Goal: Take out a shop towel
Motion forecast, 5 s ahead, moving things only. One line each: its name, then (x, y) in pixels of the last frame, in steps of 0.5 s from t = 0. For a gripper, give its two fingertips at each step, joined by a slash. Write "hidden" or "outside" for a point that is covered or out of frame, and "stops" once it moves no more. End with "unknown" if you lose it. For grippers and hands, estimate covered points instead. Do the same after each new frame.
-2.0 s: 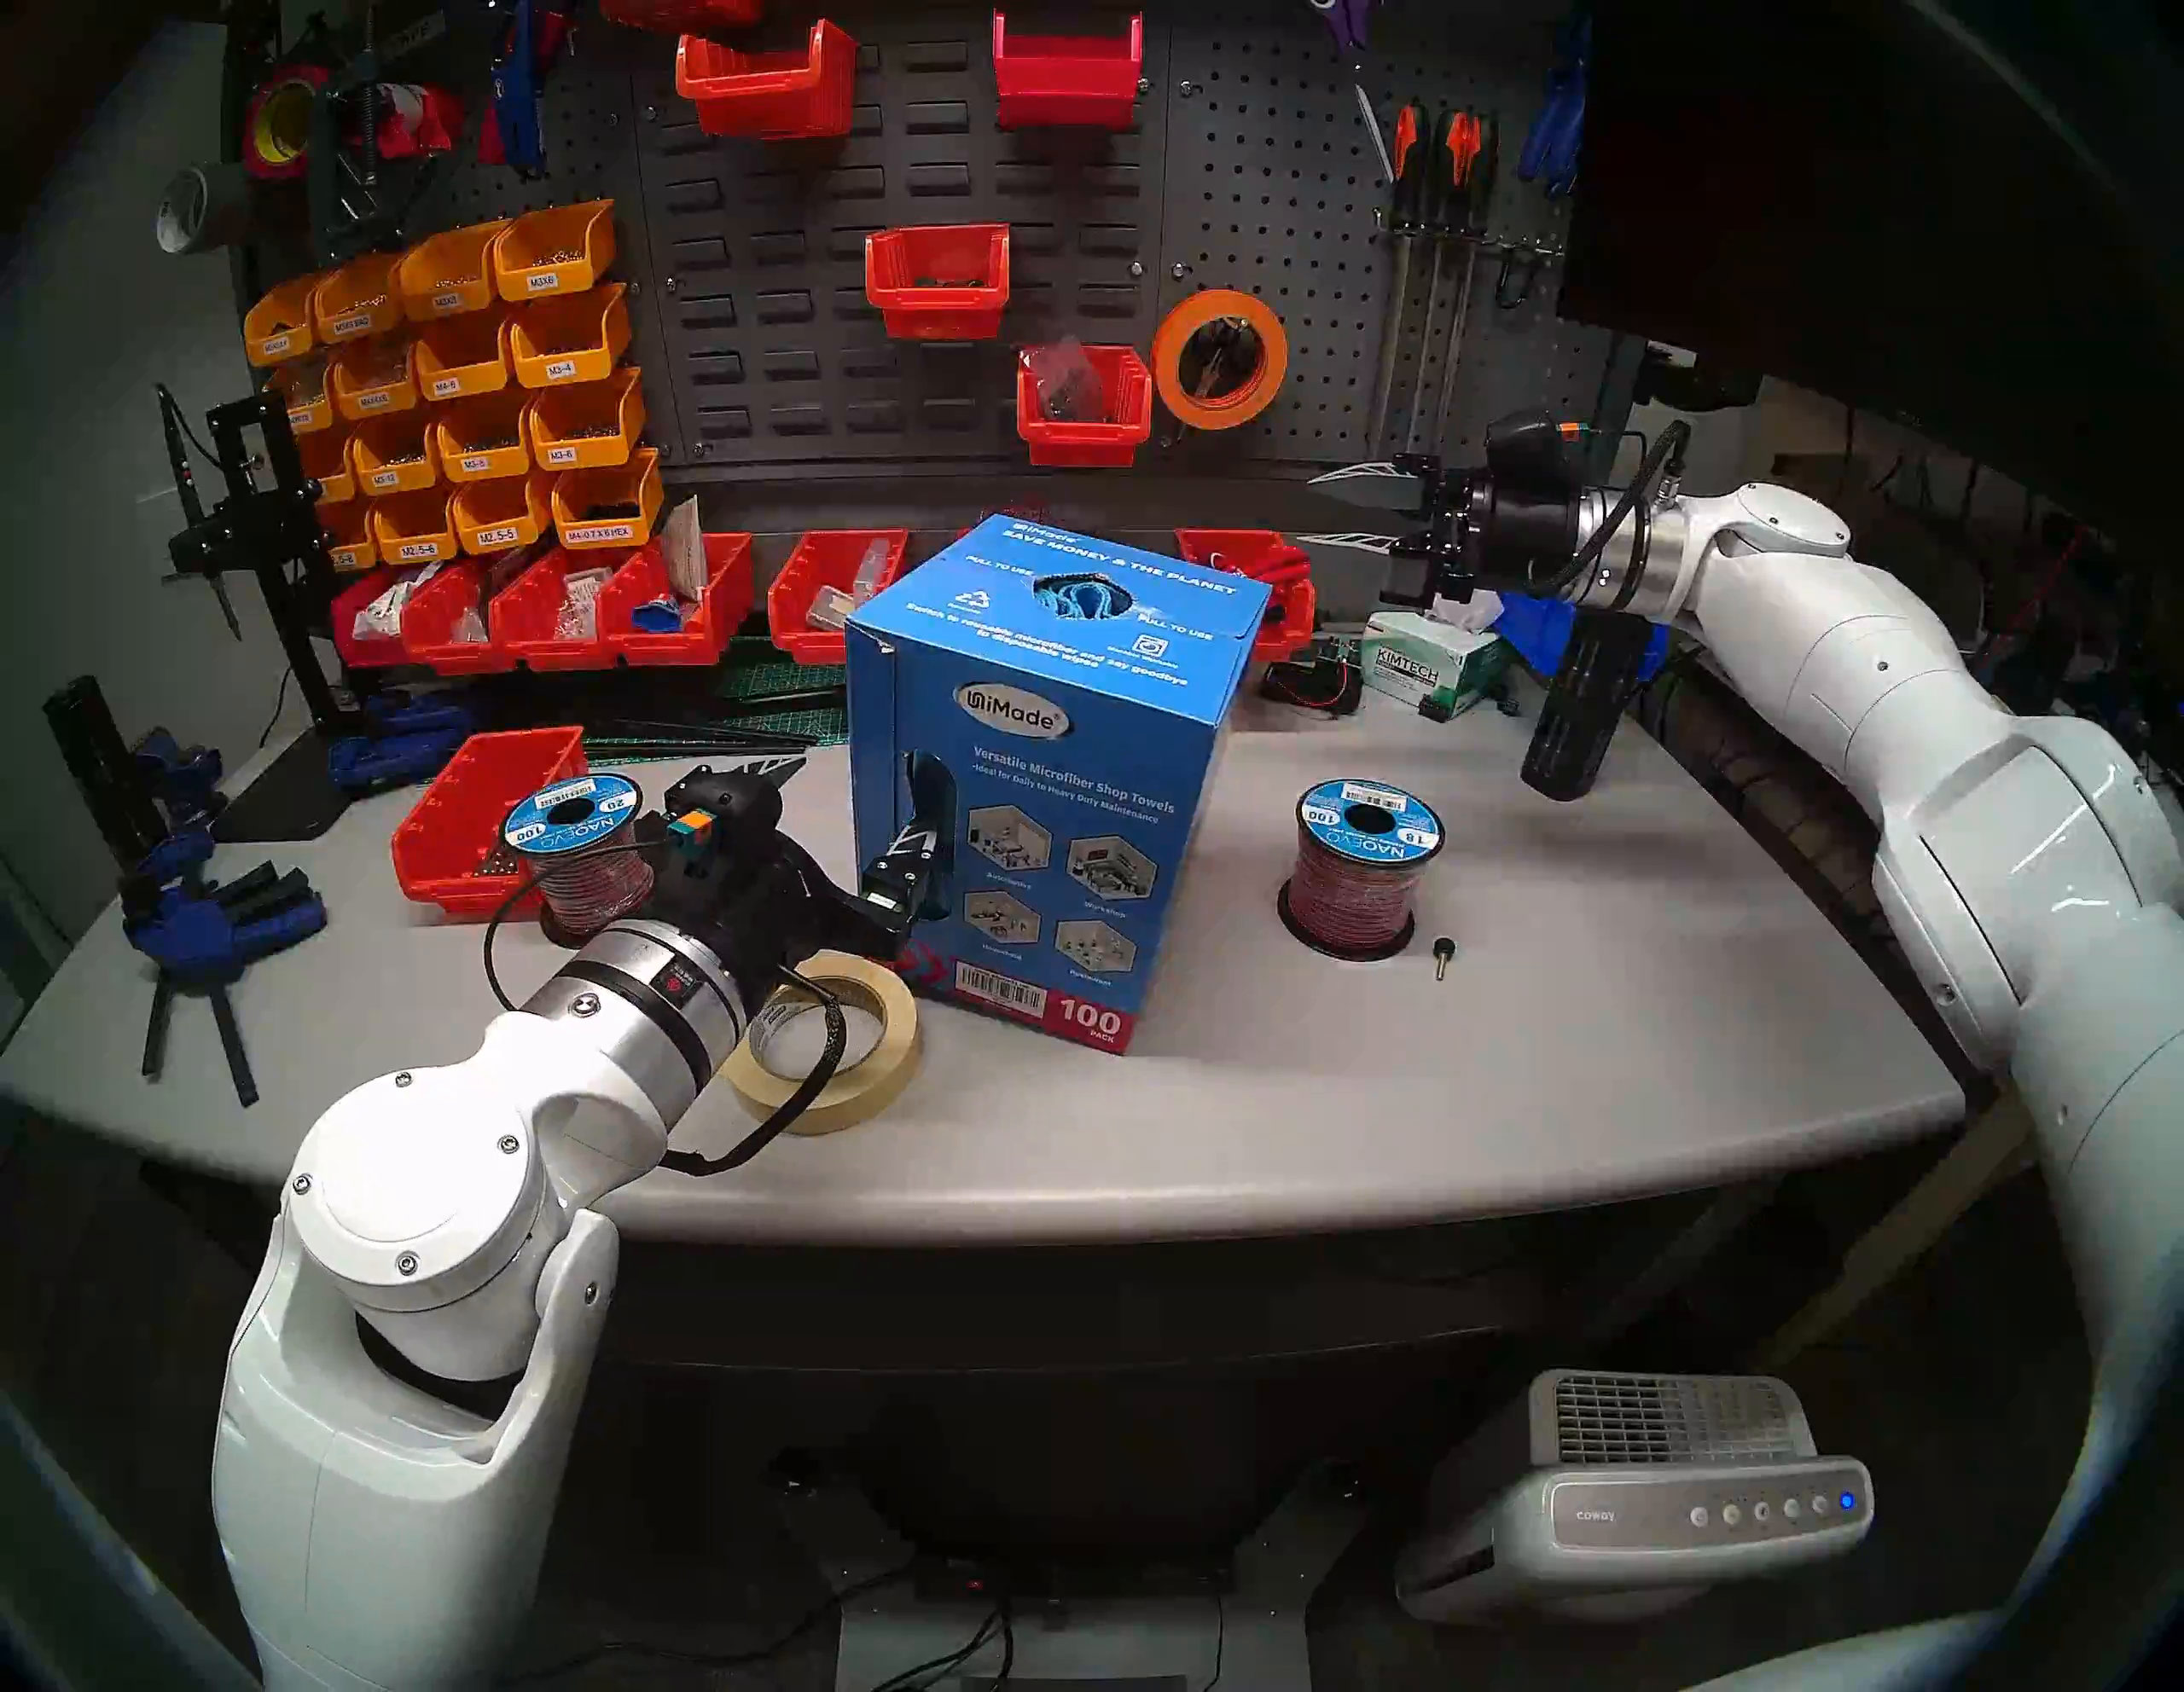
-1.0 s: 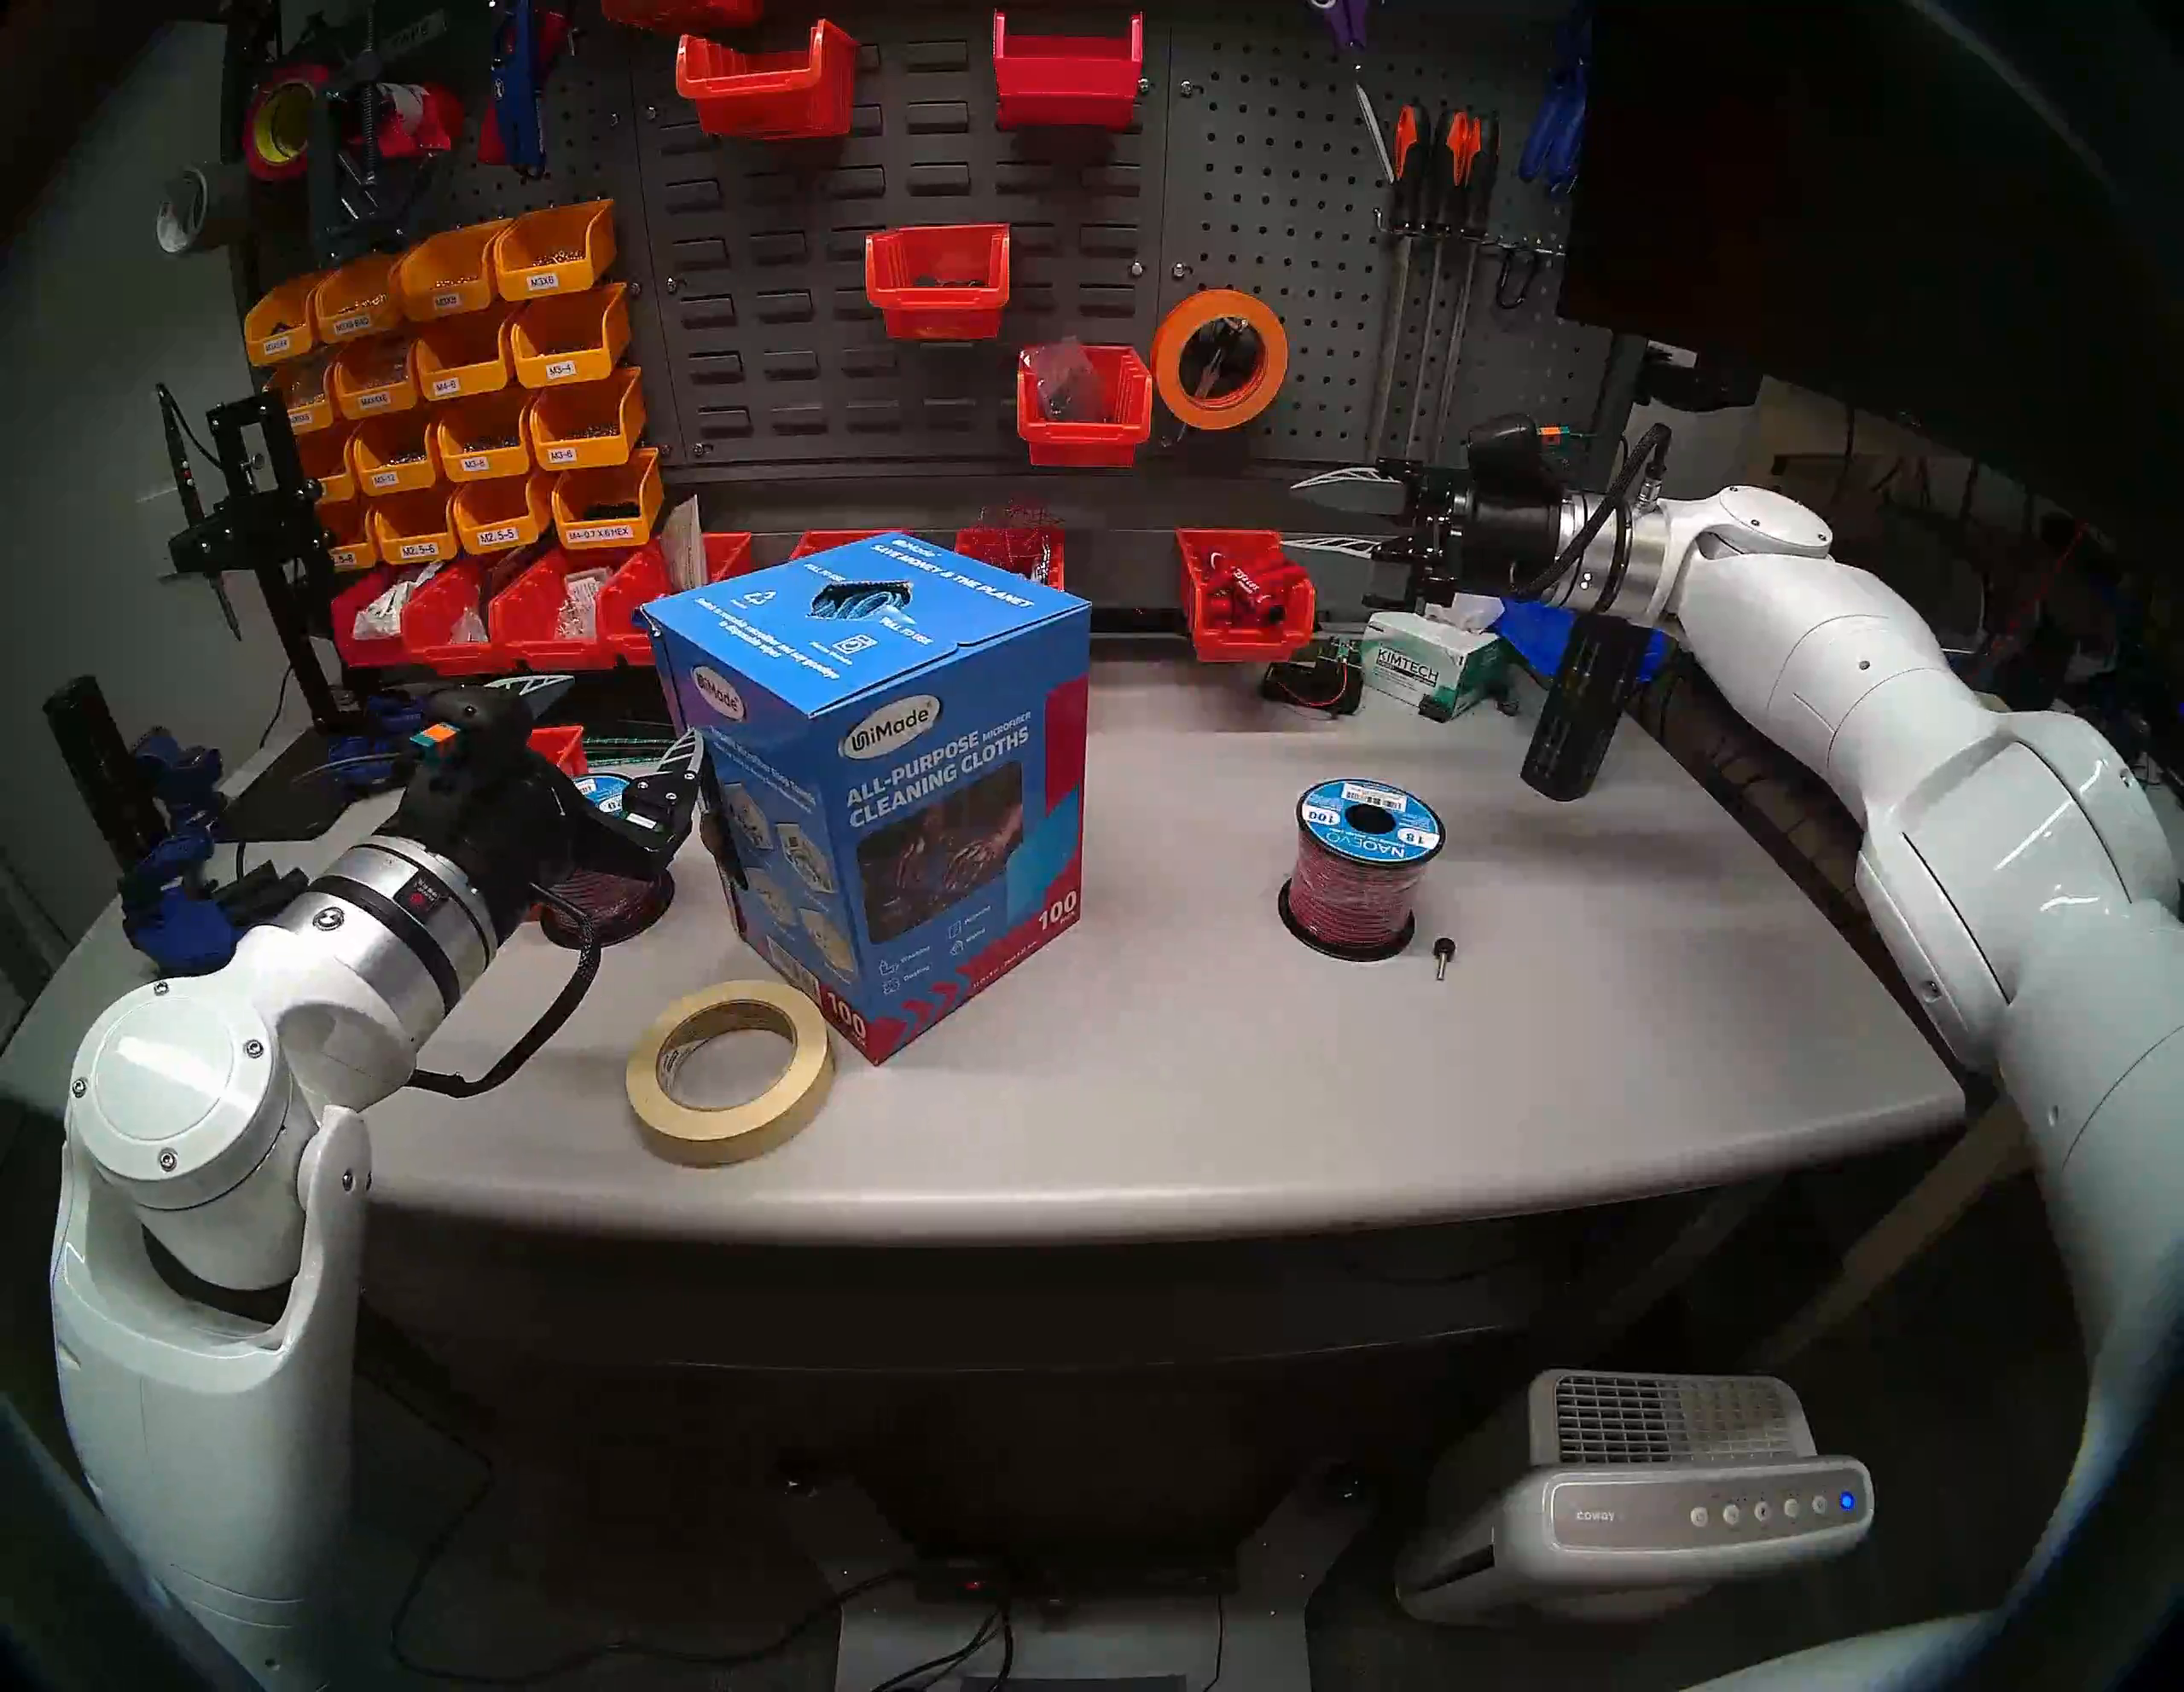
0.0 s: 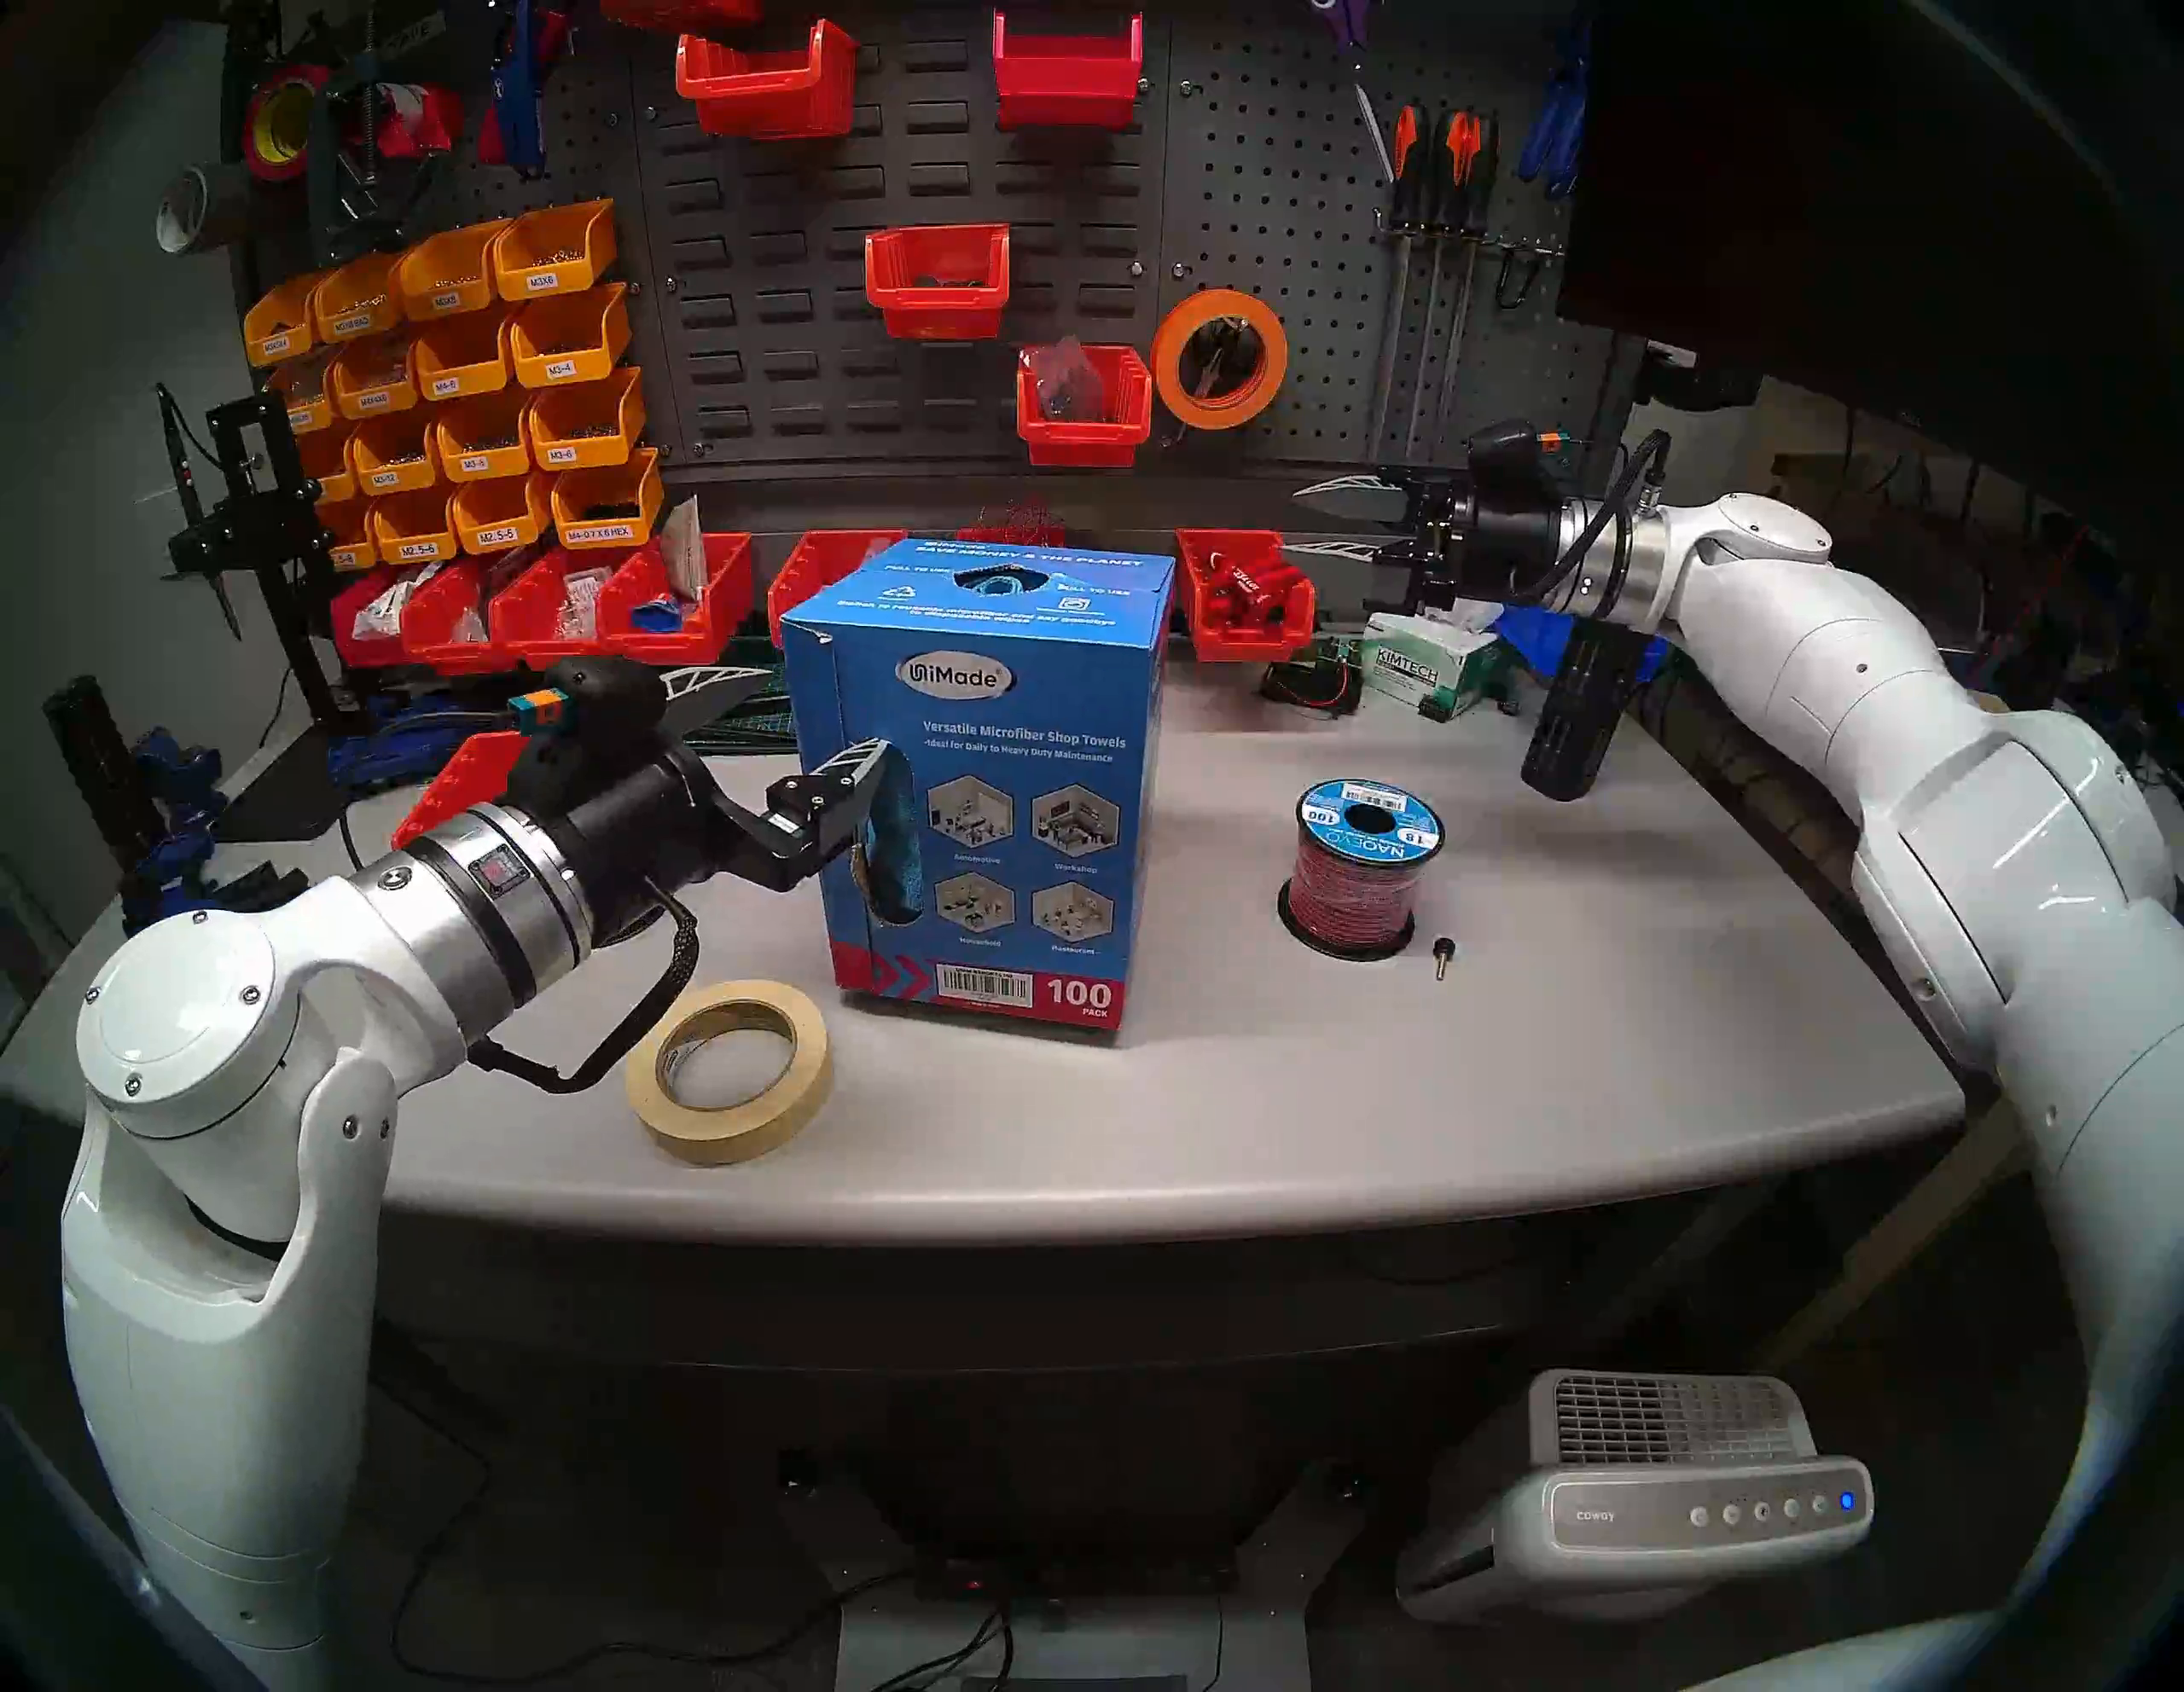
robot's left gripper: (715, 702)/(830, 765) (767, 749)/(874, 813) (763, 804)/(865, 869) (624, 653)/(733, 727) (628, 479)/(742, 580) (775, 485)/(886, 591) (857, 513)/(967, 596) (875, 554)/(982, 615) (846, 522)/(958, 573) (840, 459)/(960, 509) (842, 442)/(967, 493)
robot's right gripper: (1357, 511)/(1352, 562) (1366, 514)/(1360, 566) (1351, 514)/(1346, 567) (1343, 516)/(1338, 569) (1337, 511)/(1332, 564) (1360, 502)/(1354, 555) (1388, 493)/(1381, 546) (1359, 337)/(1358, 393) (1241, 214)/(1253, 274) (1180, 287)/(1195, 338) (1103, 394)/(1118, 448)

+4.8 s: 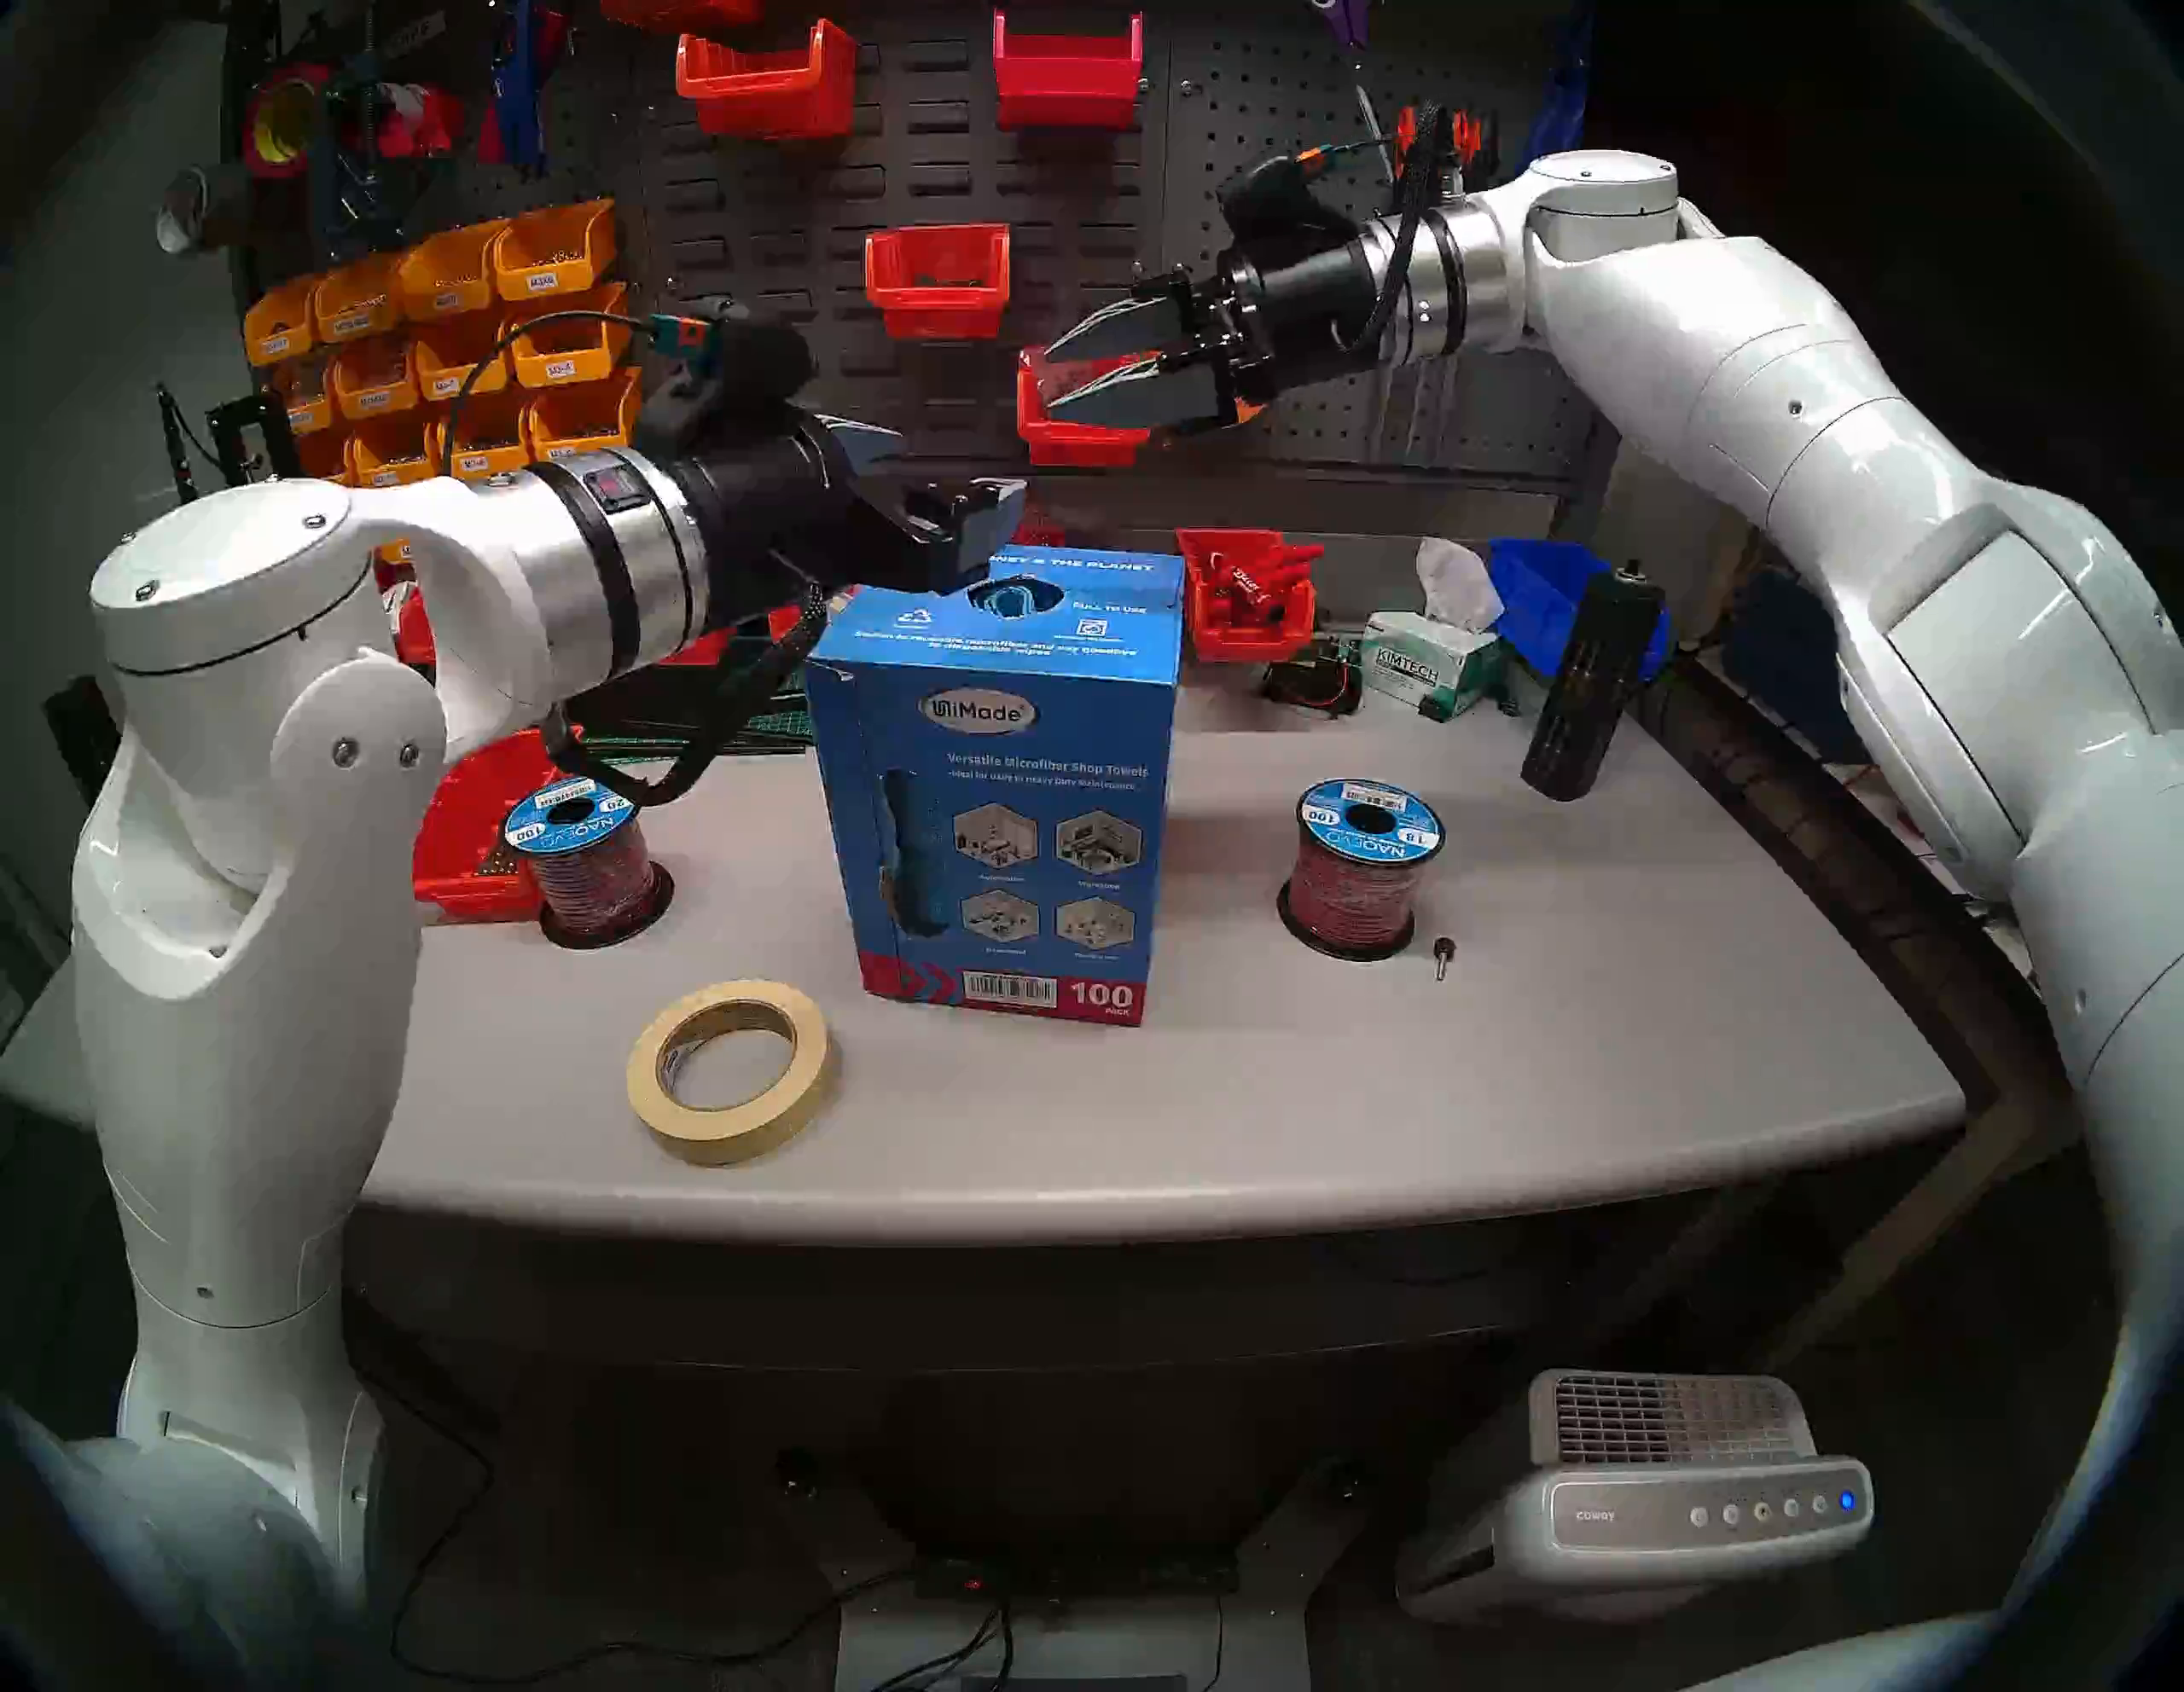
robot's left gripper: (846, 446)/(969, 497) (836, 446)/(962, 496) (827, 469)/(951, 515) (831, 495)/(953, 540) (826, 510)/(947, 552) (822, 510)/(944, 551) (820, 506)/(944, 547) (820, 509)/(945, 548) (818, 519)/(943, 557) (815, 529)/(940, 565) (812, 541)/(936, 575)
robot's right gripper: (1132, 335)/(1146, 384) (1096, 440)/(1115, 502) (1144, 457)/(1179, 538) (1140, 384)/(1187, 476) (1084, 311)/(1145, 411) (1044, 303)/(1118, 404) (1049, 332)/(1108, 399) (1044, 376)/(1091, 420) (997, 356)/(1046, 397) (969, 340)/(1014, 374) (928, 358)/(979, 394)

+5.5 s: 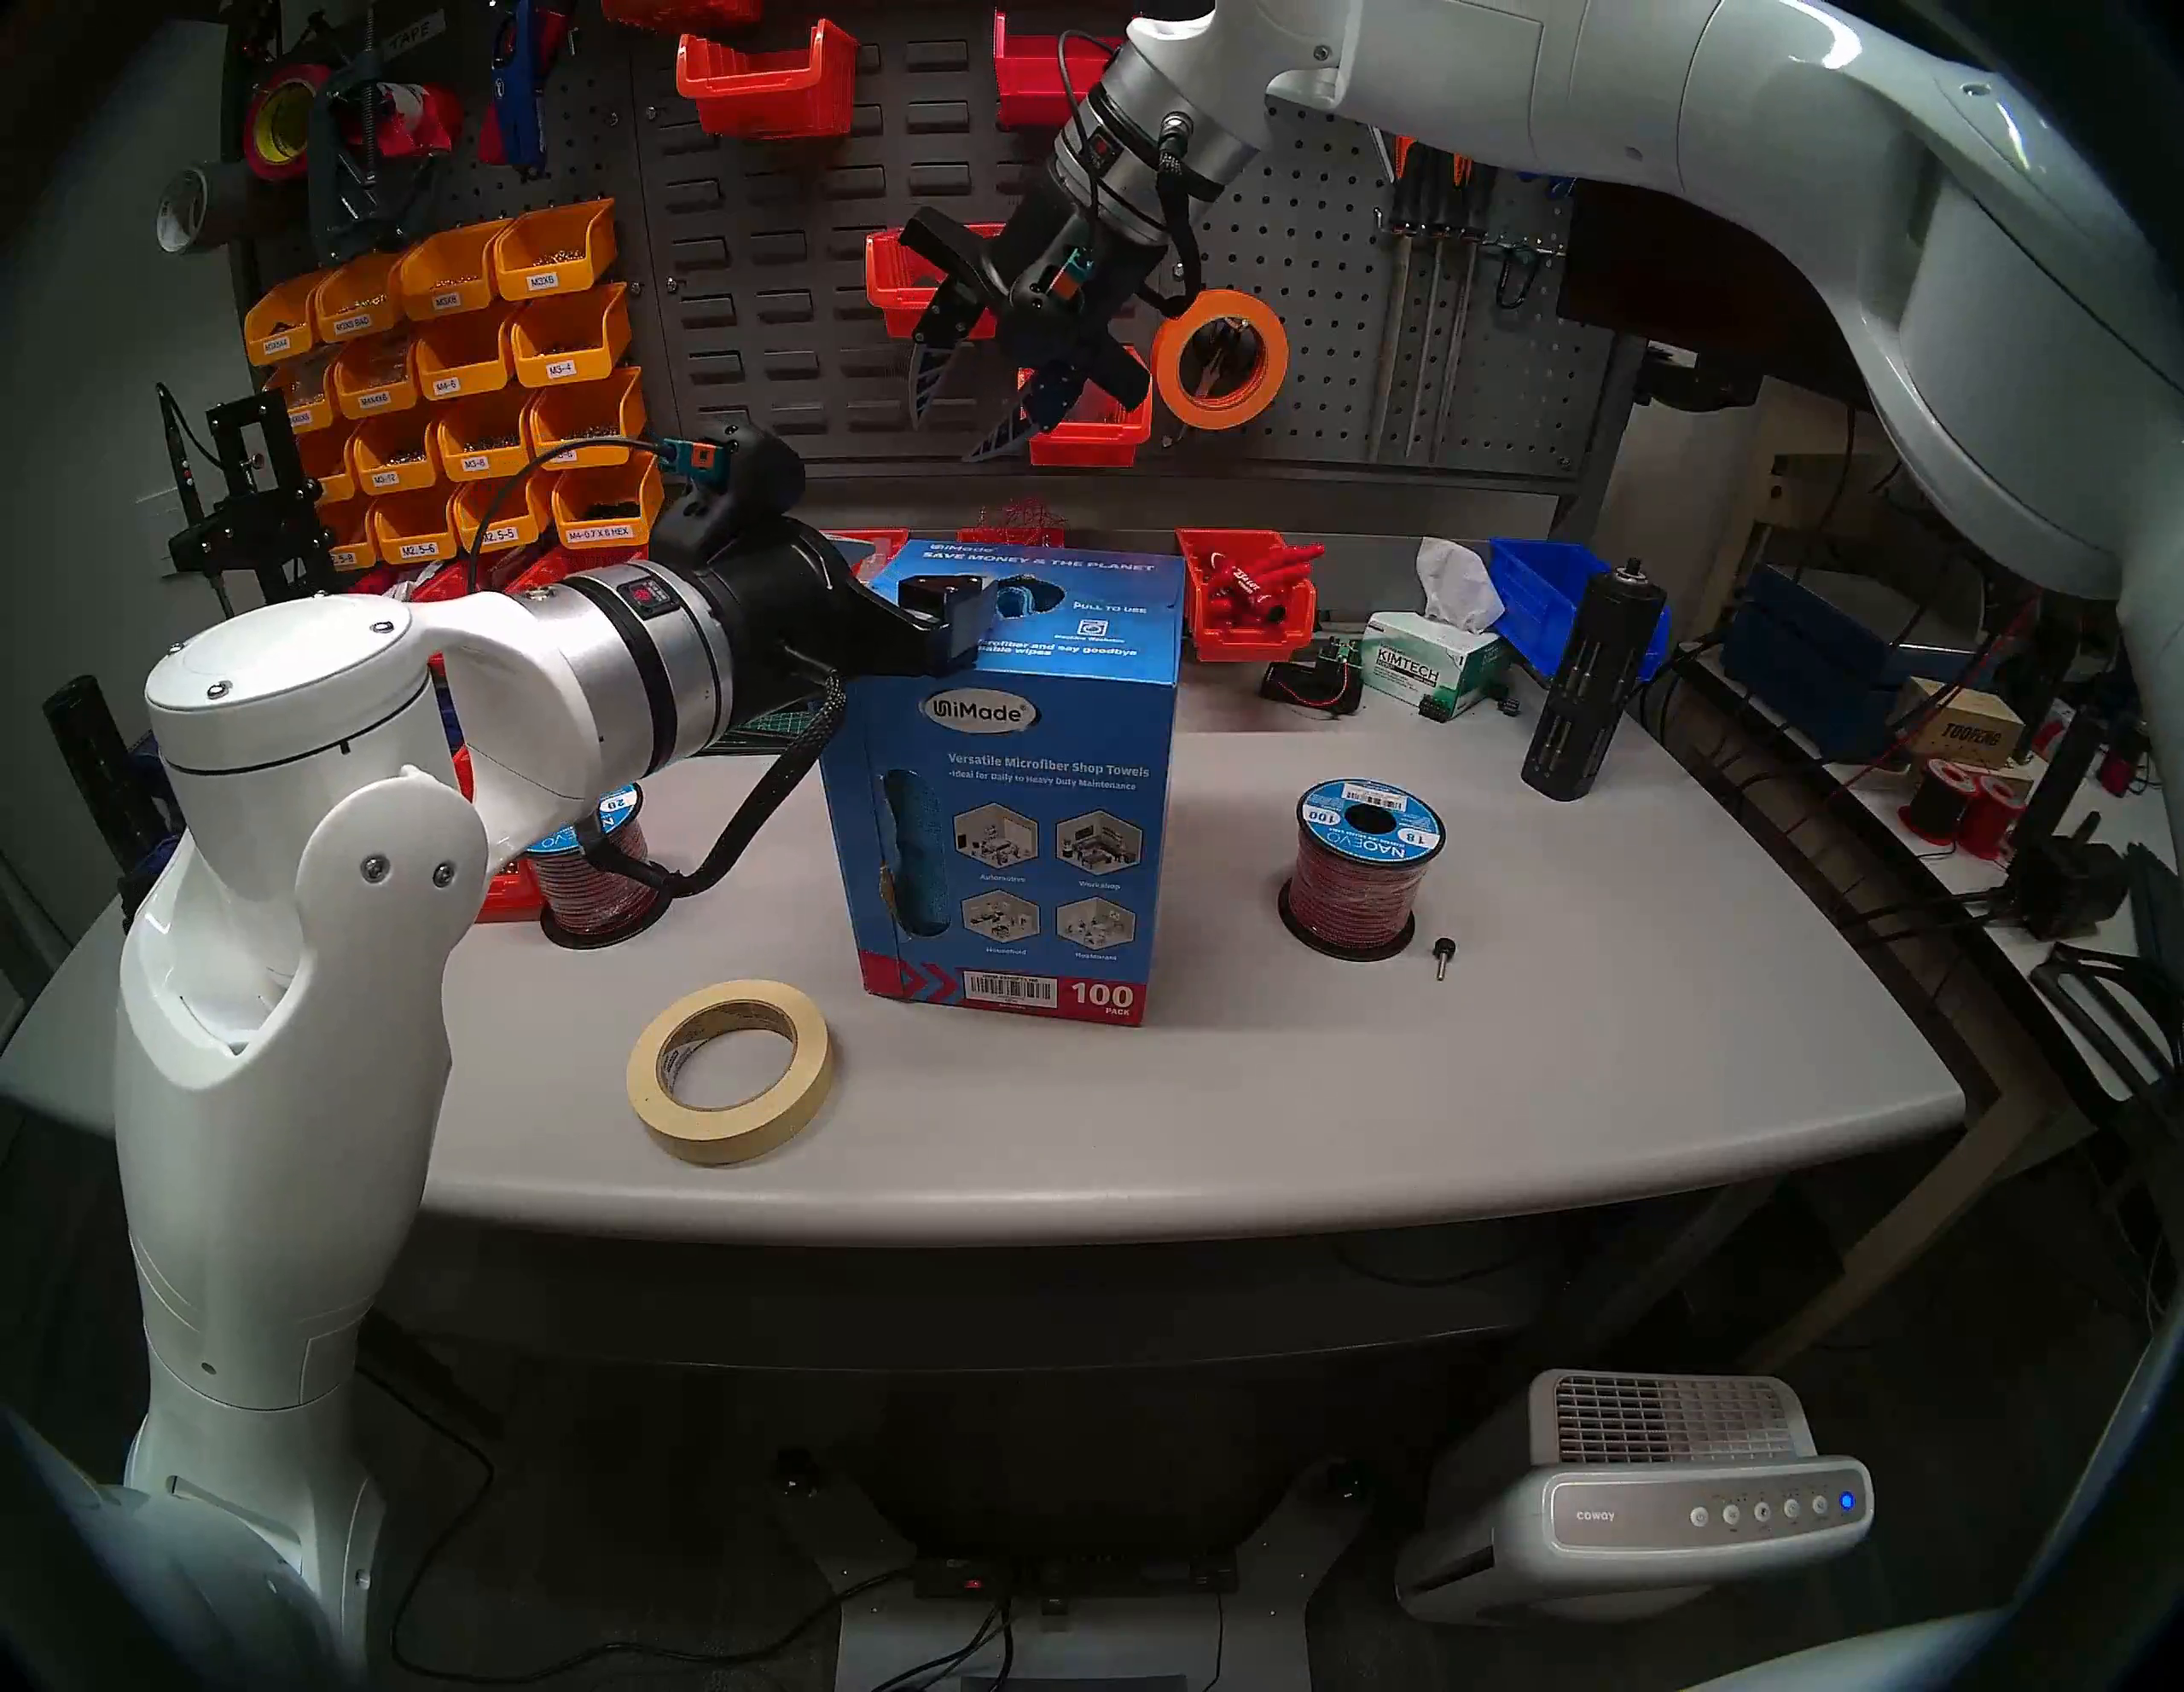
robot's left gripper: (828, 556)/(952, 591) (896, 585)/(1021, 627) (948, 594)/(1076, 641) (872, 517)/(1005, 558) (743, 450)/(880, 483) (691, 441)/(828, 471) (714, 469)/(850, 503) (687, 523)/(820, 554) (602, 546)/(735, 567) (519, 575)/(652, 588) (467, 648)/(596, 650)
robot's right gripper: (959, 368)/(1014, 407) (978, 374)/(1039, 416) (1009, 363)/(1071, 404) (1014, 356)/(1084, 399) (1000, 345)/(1072, 391) (991, 364)/(1063, 409) (995, 364)/(1067, 411) (1003, 360)/(1074, 409) stops

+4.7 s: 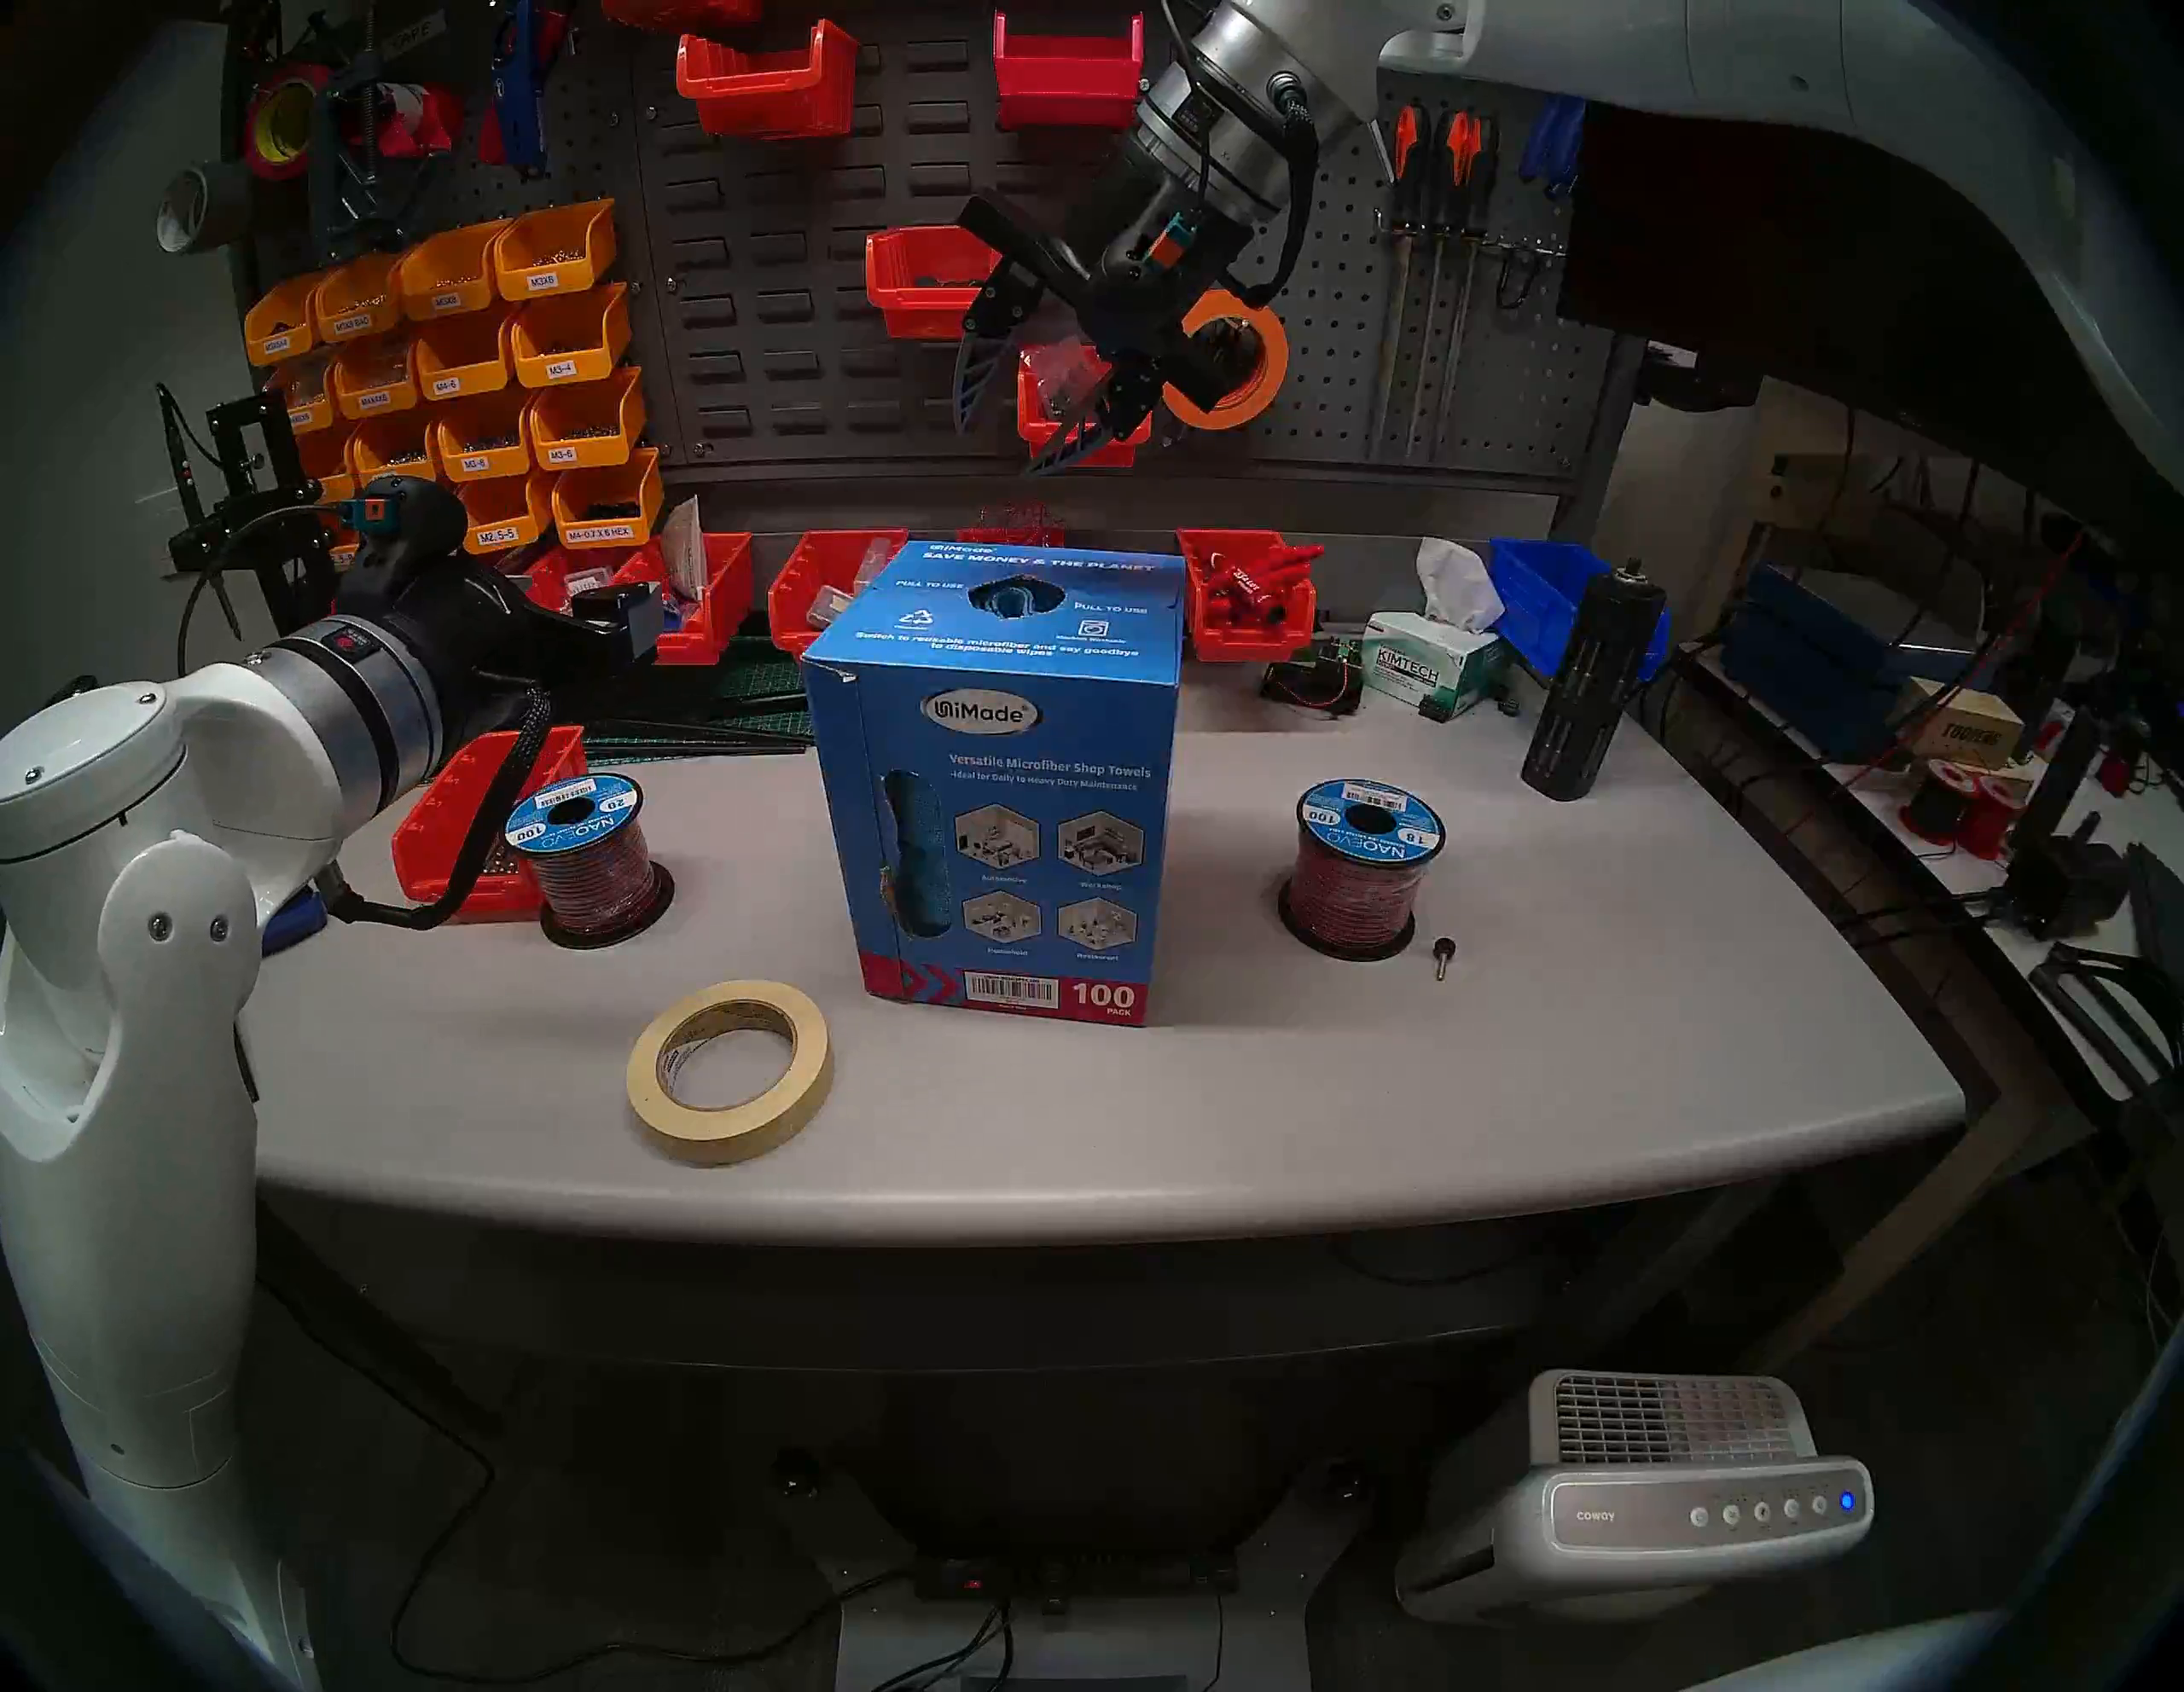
blue shop towel box: (996, 781) (996, 781) (996, 781) (996, 781) (996, 781) (996, 781) (996, 781) (1031, 774) (1092, 767) (1130, 761) (1130, 761)
robot's left gripper: (489, 593)/(621, 601) (481, 691)/(606, 693) (540, 795)/(657, 795) (584, 870)/(694, 870) (618, 898)/(723, 898) (660, 890)/(762, 893) (746, 884)/(844, 894) (809, 880)/(906, 896) (871, 876)/(969, 899) (919, 873)/(1016, 901) (913, 859)/(1010, 888)
robot's right gripper: (1010, 366)/(1081, 417) (1013, 362)/(1084, 415) (1015, 349)/(1085, 404) (1019, 344)/(1089, 401) (1032, 340)/(1103, 399) (1054, 343)/(1123, 403) (1075, 350)/(1142, 410) (1100, 359)/(1165, 418) (1126, 367)/(1189, 425) (1137, 373)/(1202, 433) (1142, 376)/(1206, 437)

